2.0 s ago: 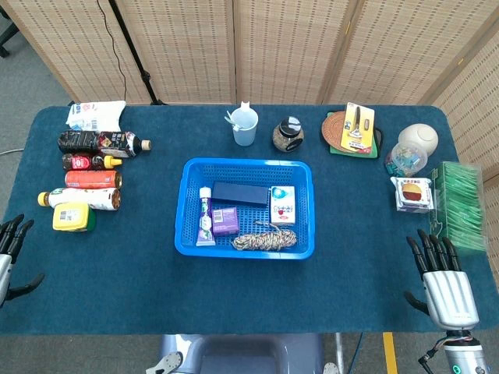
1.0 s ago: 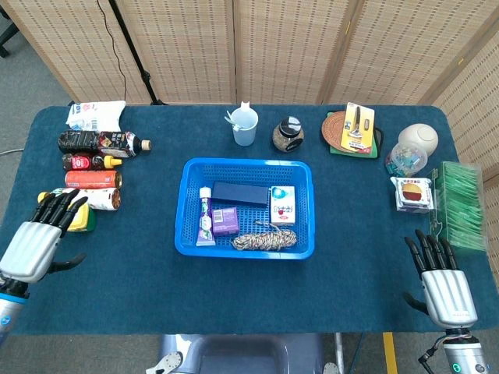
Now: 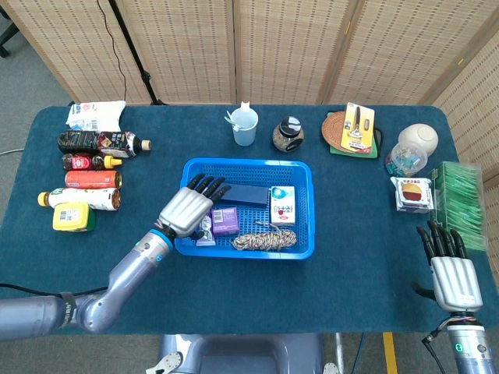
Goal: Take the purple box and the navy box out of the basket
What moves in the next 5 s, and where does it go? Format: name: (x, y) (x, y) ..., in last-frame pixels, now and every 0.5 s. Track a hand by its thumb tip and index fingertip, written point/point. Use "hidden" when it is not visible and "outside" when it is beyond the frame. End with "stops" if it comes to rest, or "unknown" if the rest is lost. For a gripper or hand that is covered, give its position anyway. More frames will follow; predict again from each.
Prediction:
purple box: (225, 221) (225, 221) (225, 221) (225, 221) (226, 222) (226, 223) (227, 221) (229, 210) (172, 199) (155, 209) (154, 220)
left robot hand: (203, 235)/(230, 187) (228, 231)/(250, 190) (232, 232)/(251, 196) (232, 232)/(246, 204) (232, 234)/(244, 208) (232, 235)/(245, 211) (232, 235)/(242, 206) (236, 223)/(246, 193) (179, 212)/(186, 182) (160, 224)/(170, 191) (160, 233)/(172, 203)
right robot hand: (412, 284)/(417, 227) (413, 282)/(418, 225) (413, 283)/(417, 226) (411, 283)/(416, 226) (411, 283)/(416, 226) (411, 282)/(416, 226) (411, 283)/(415, 227) (409, 284)/(413, 228) (407, 285)/(411, 229) stops

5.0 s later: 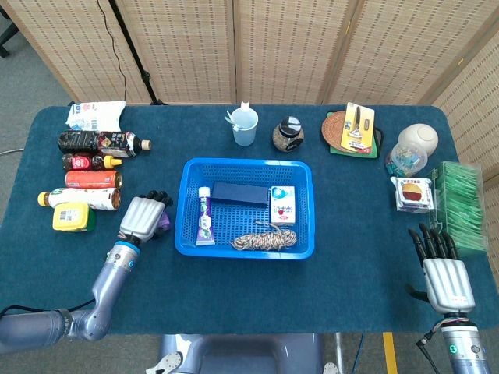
long navy box: (240, 195) (240, 195) (240, 195) (240, 195) (240, 195) (241, 197) (242, 201) (241, 207) (241, 209) (243, 201) (196, 192)
left robot hand: (160, 233)/(172, 203) (150, 236)/(168, 185) (189, 222)/(207, 171) (222, 218)/(242, 173) (234, 219)/(254, 176) (237, 222)/(255, 183) (237, 224)/(256, 187) (238, 224)/(254, 192) (238, 224)/(254, 192) (242, 215)/(256, 183) (195, 207)/(207, 175)

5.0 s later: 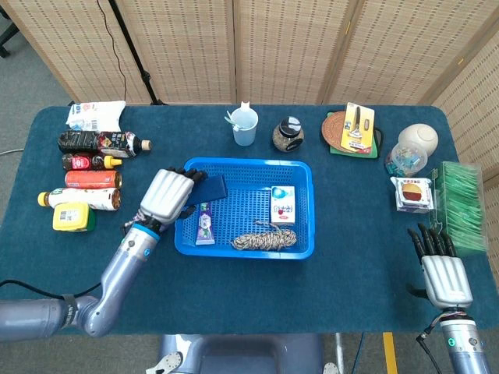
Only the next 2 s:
long navy box: (196, 192) (157, 222) (136, 247) (145, 255) (147, 254)
left robot hand: (195, 207)/(207, 175) (155, 237)/(166, 205) (132, 263)/(145, 232) (135, 269)/(148, 229) (94, 261)/(97, 213)

